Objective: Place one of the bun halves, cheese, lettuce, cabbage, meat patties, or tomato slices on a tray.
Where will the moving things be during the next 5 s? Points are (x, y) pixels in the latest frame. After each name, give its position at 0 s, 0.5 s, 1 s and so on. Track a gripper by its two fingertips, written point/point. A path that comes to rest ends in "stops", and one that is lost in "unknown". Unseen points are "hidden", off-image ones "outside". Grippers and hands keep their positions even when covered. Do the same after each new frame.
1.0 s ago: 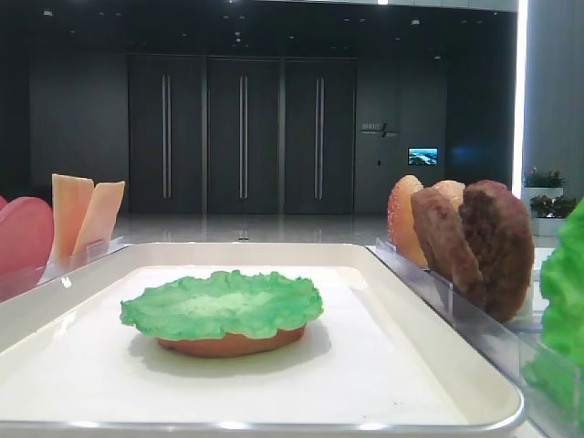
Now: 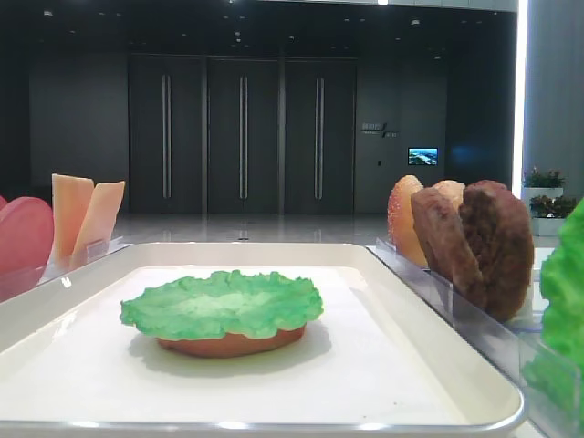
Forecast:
red tomato slice: (17, 248) (17, 248) (17, 248) (17, 248) (17, 248) (17, 248) (20, 245) (81, 204) (193, 194) (239, 207) (240, 235)
robot's left gripper: outside outside outside outside outside/(42, 112) (16, 171)/(75, 173) (20, 242)/(54, 245) (75, 143)/(83, 143) (221, 156)/(228, 151) (219, 196)/(226, 191) (228, 229)/(234, 224)

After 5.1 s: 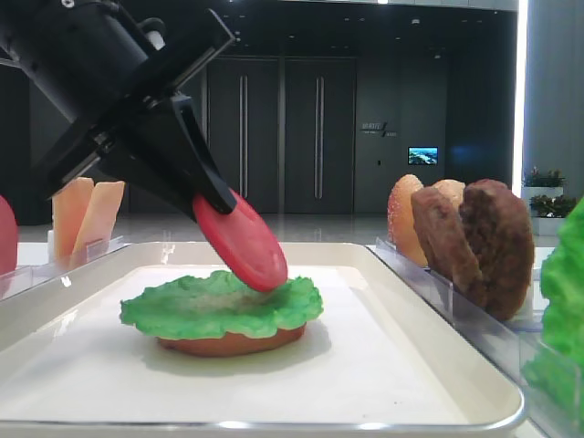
red tomato slice: (240, 239) (251, 230) (248, 233) (246, 250) (231, 260) (216, 294) stops
robot's left gripper: (227, 230)/(234, 225) (238, 222)/(245, 215) (237, 222)/(247, 213) (235, 243)/(246, 234) (212, 280)/(255, 248) (85, 193)/(148, 164) outside/(32, 58) outside outside stops

